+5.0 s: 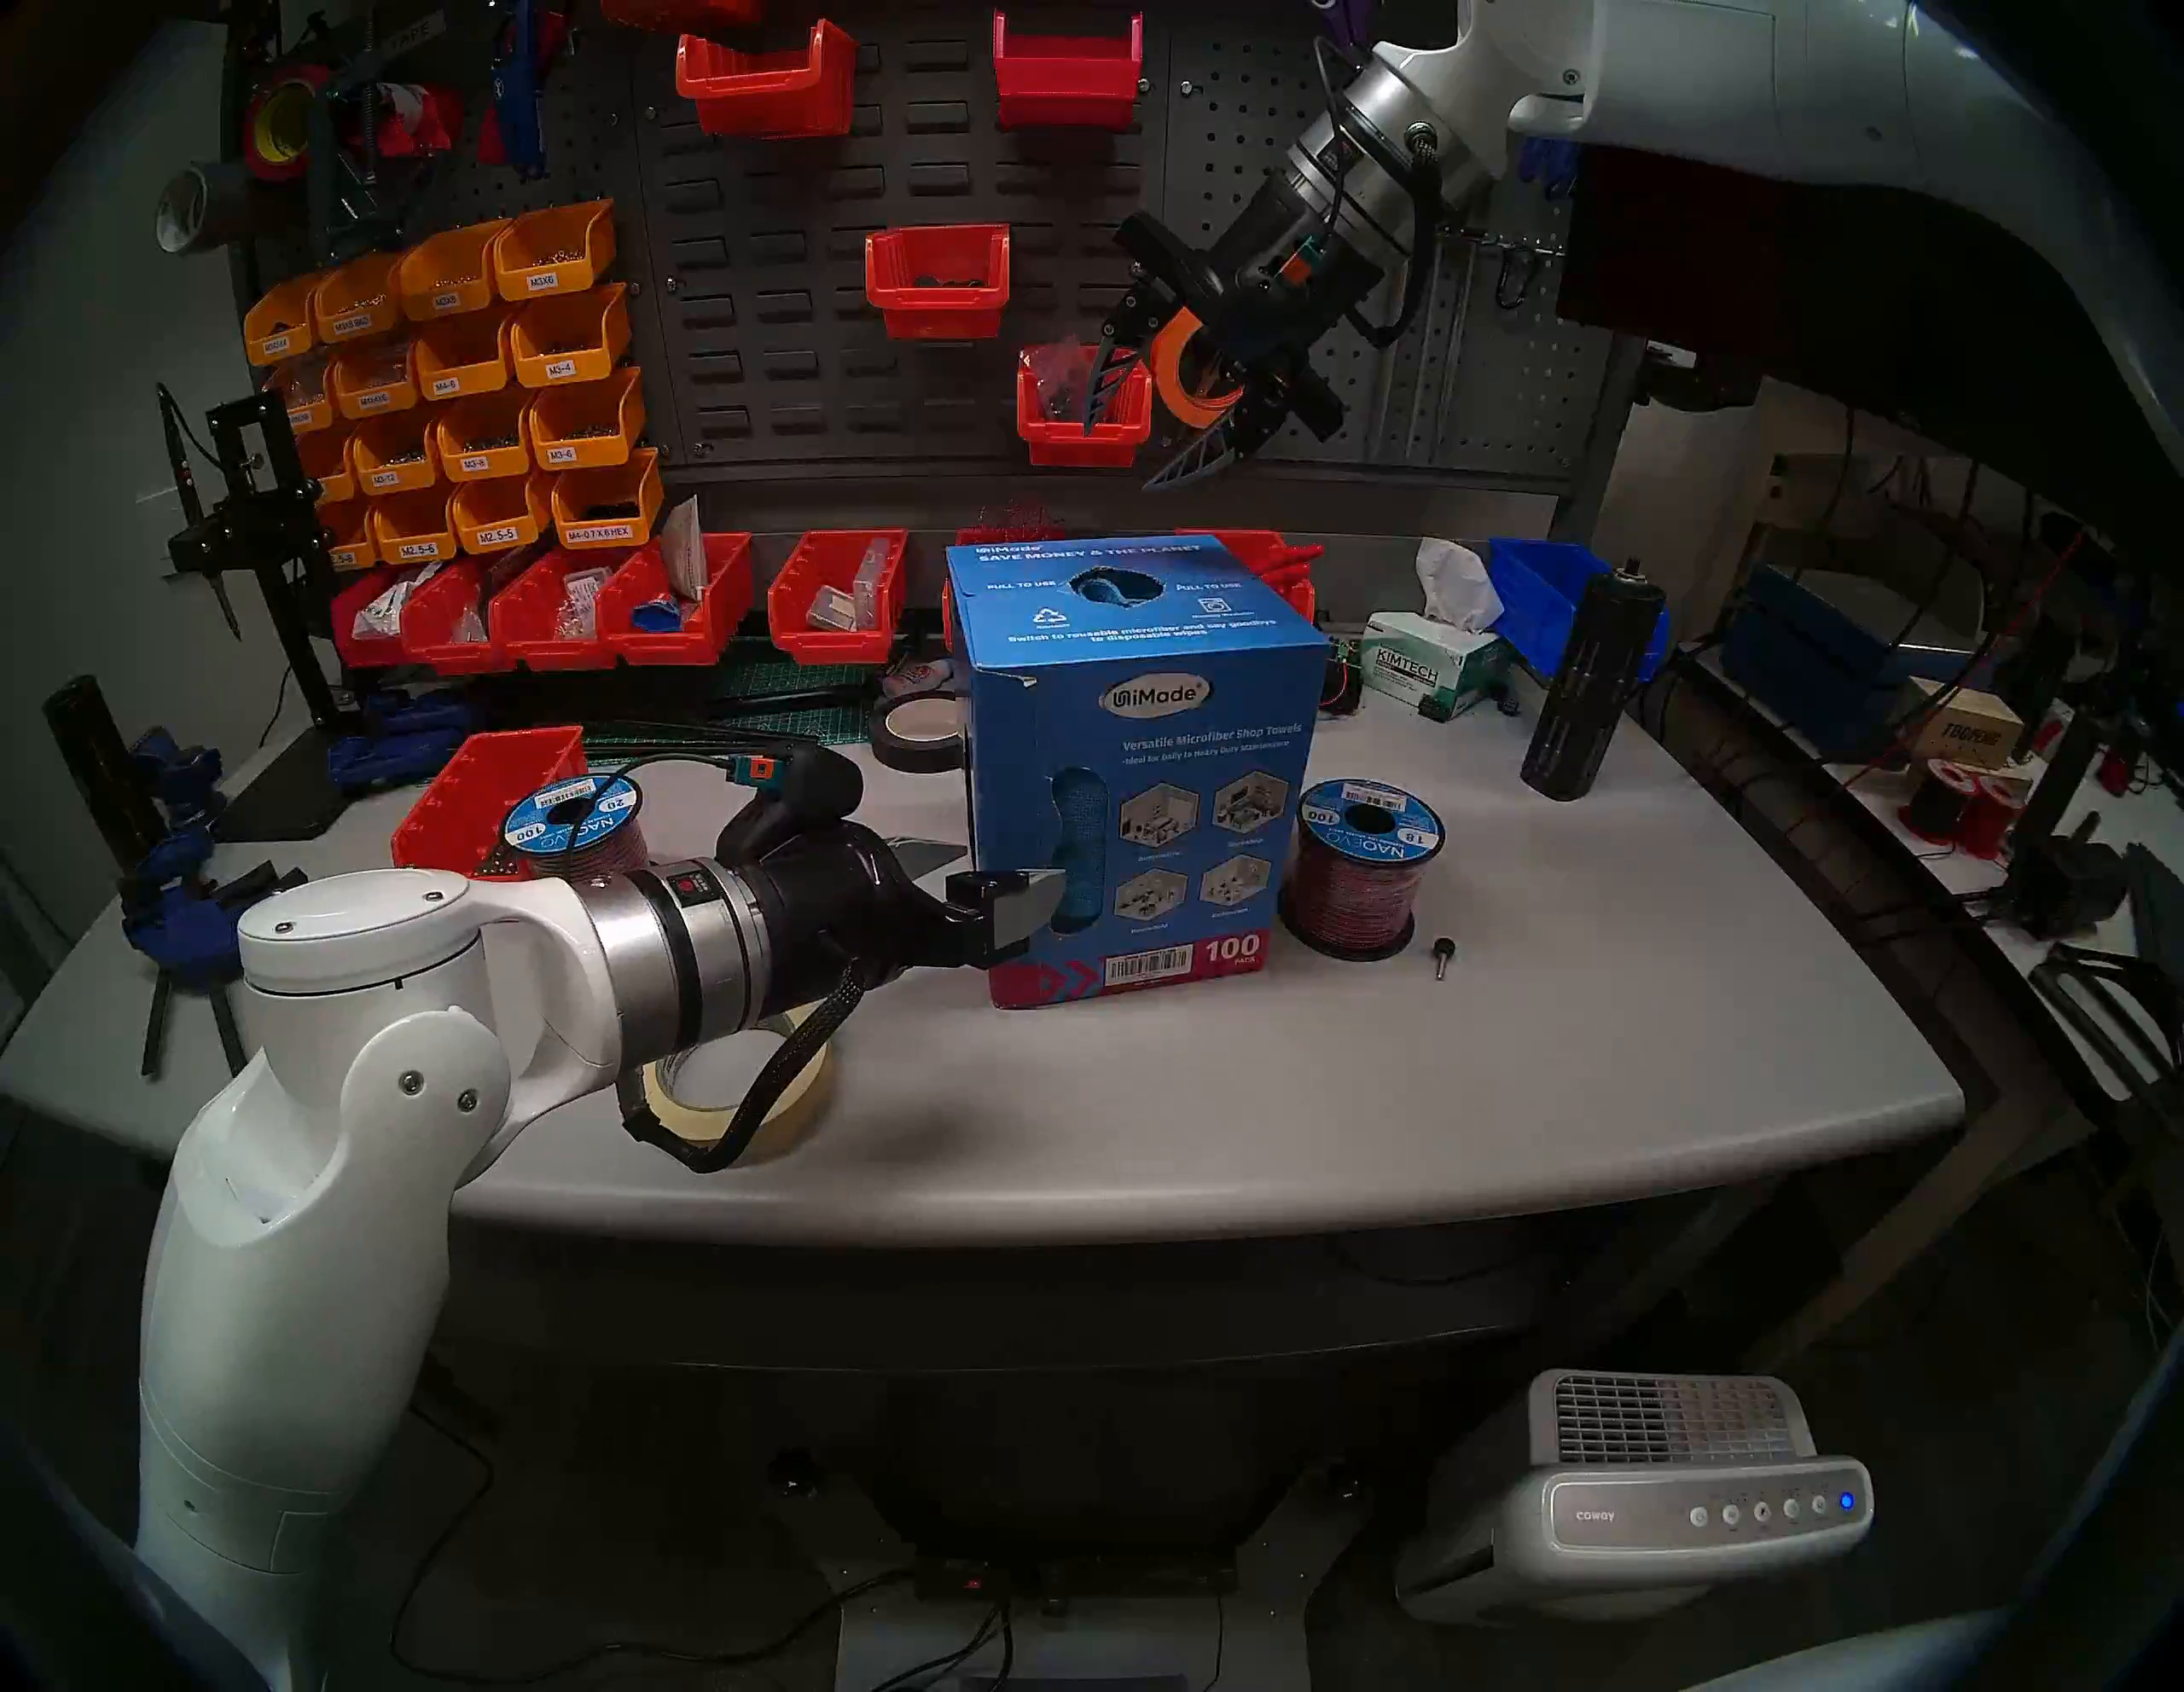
blue shop towel box: (1130, 761) (1107, 754) (1084, 746) (1069, 742) (1071, 738) (1065, 732) (1056, 727) (1052, 727) (1052, 732) stops
robot's left gripper: (913, 859)/(1010, 888) (880, 836)/(978, 864) (860, 805)/(961, 833) (853, 777)/(955, 809) (880, 765)/(984, 799) (859, 737)/(966, 772) (841, 716)/(949, 753) (835, 708)/(944, 748) (770, 677)/(882, 718) (781, 665)/(894, 714) (815, 678)/(927, 736)
robot's right gripper: (1142, 376)/(1206, 437) (1140, 374)/(1204, 435) (1139, 371)/(1202, 433) (1131, 361)/(1197, 428) (1117, 353)/(1189, 428) (1099, 353)/(1175, 431) (1065, 360)/(1148, 440) (1062, 361)/(1147, 444) (1051, 363)/(1141, 452) stops

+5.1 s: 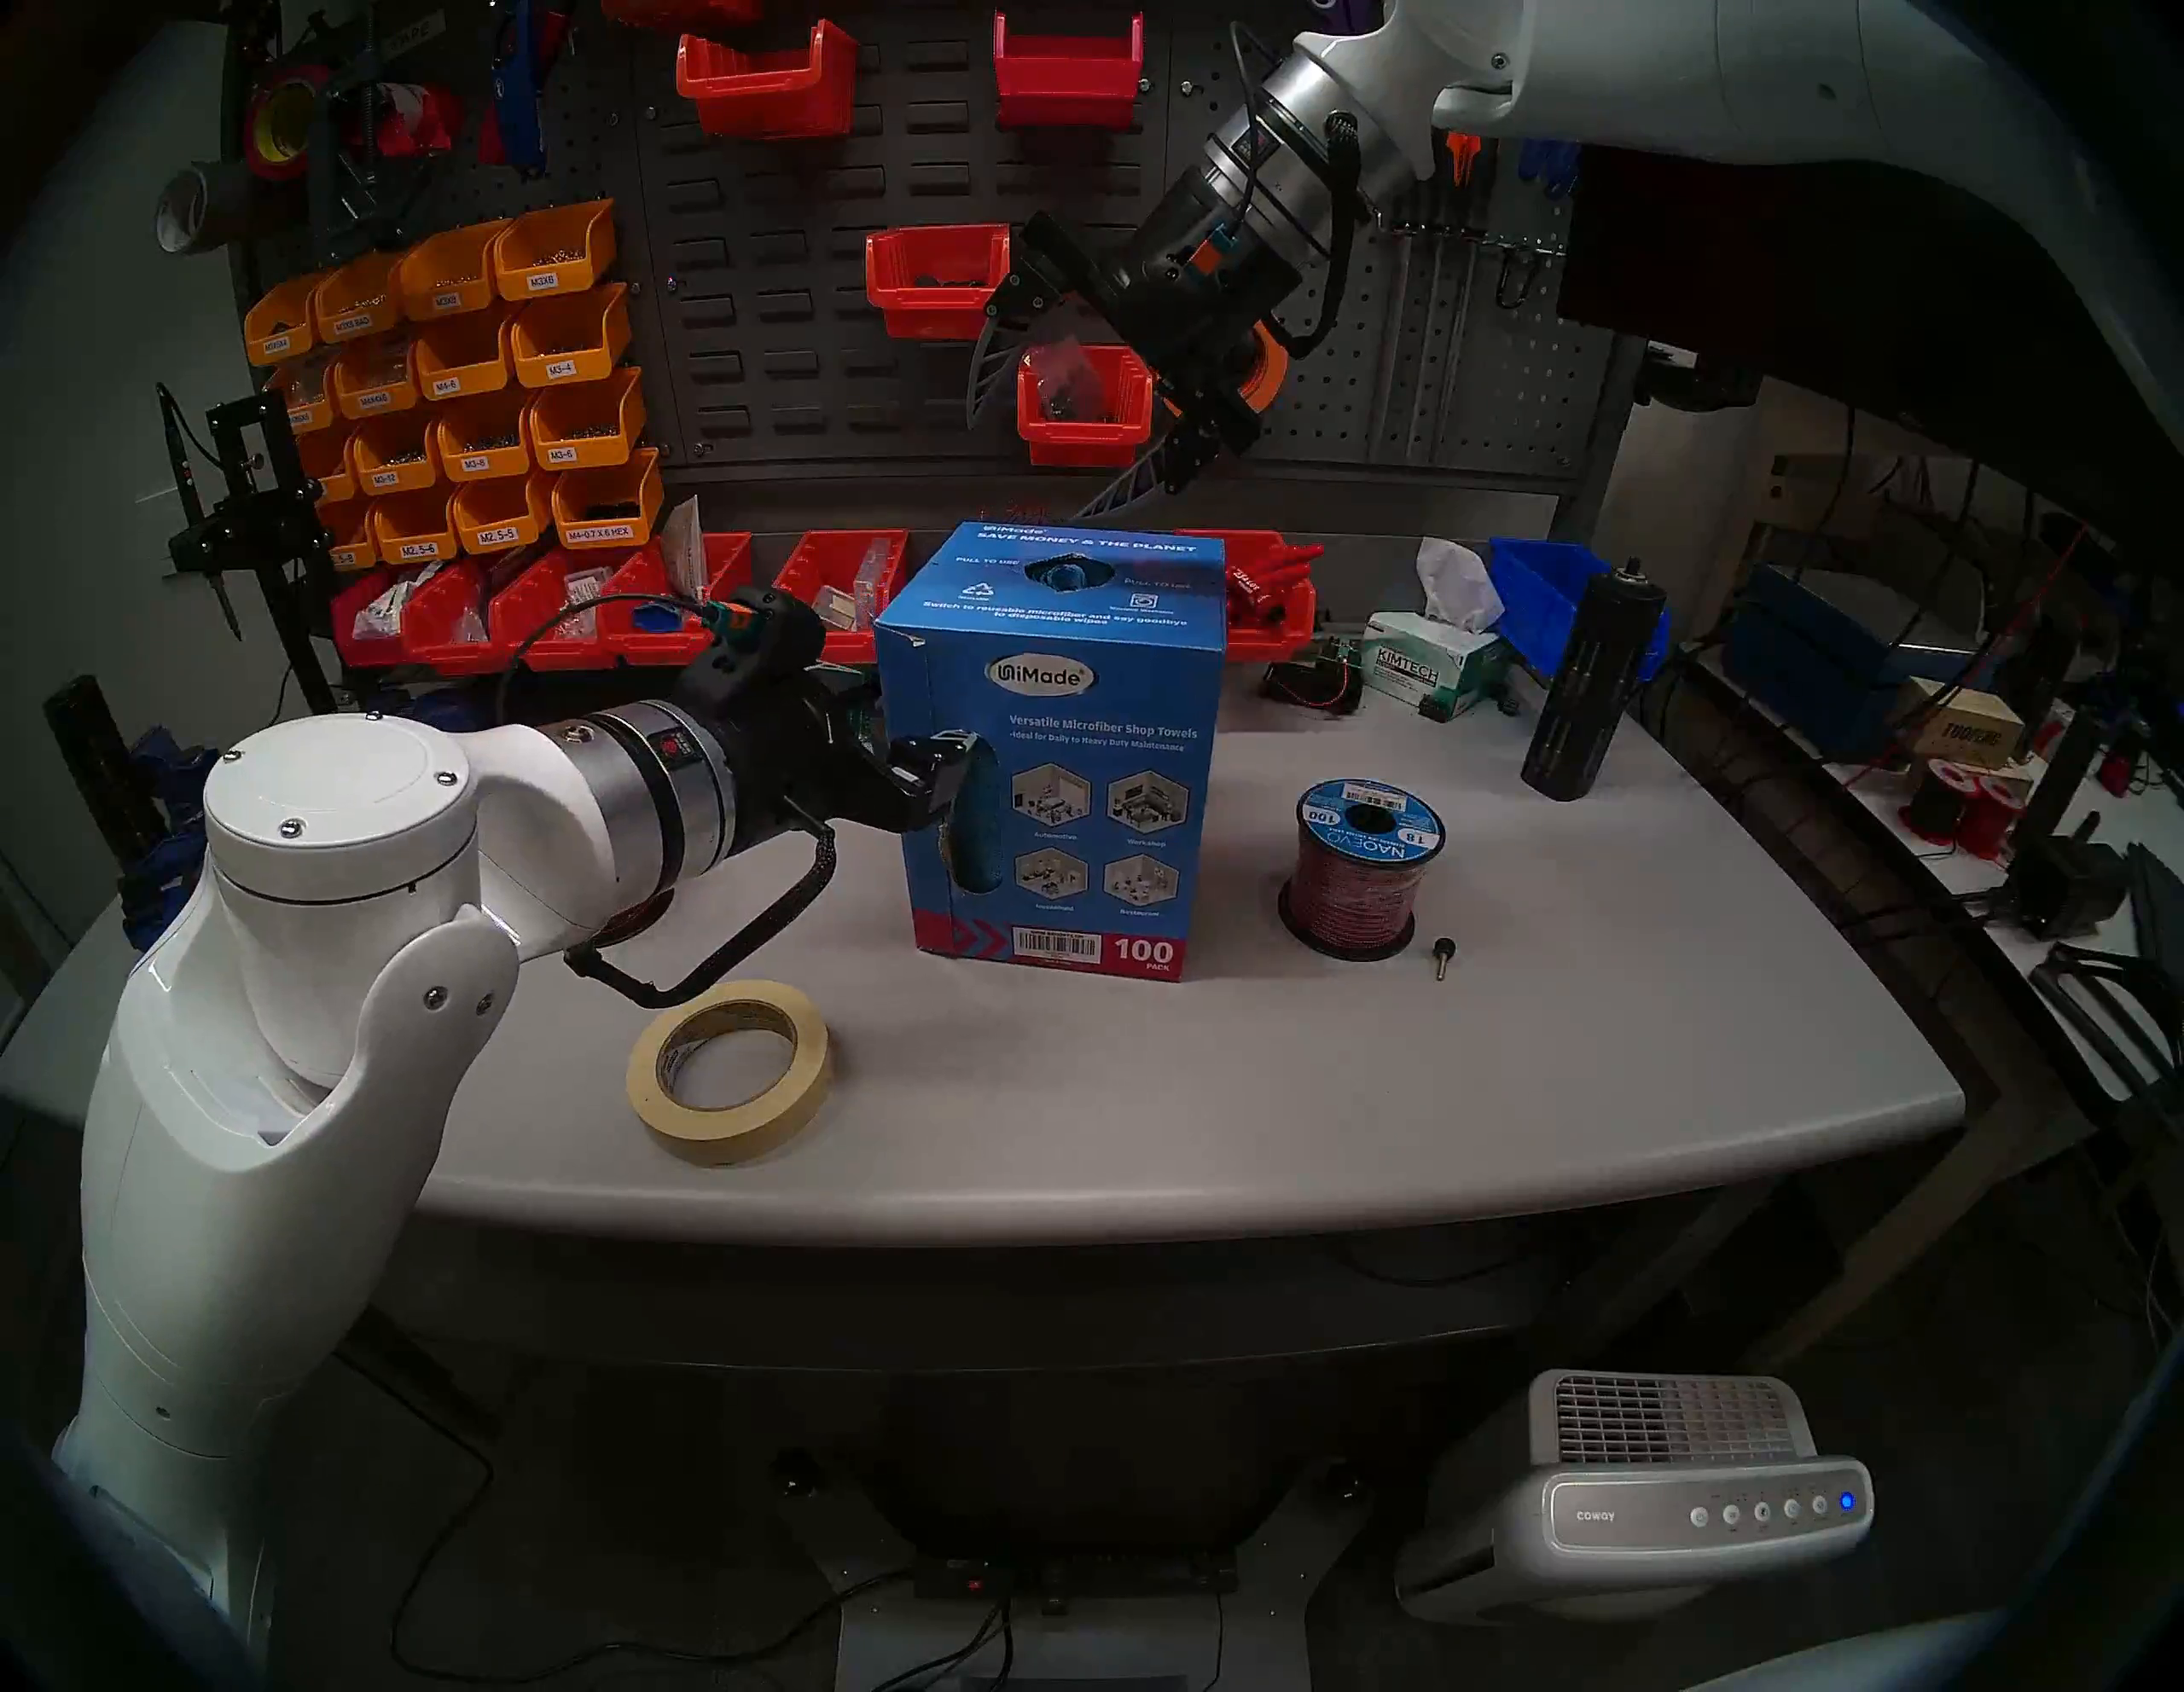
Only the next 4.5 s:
robot's left gripper: (822, 686)/(934, 745) (850, 746)/(957, 811) (818, 690)/(928, 756) (772, 621)/(887, 687) (756, 551)/(874, 617) (781, 530)/(899, 596) (795, 517)/(912, 583) (802, 509)/(917, 576) stops

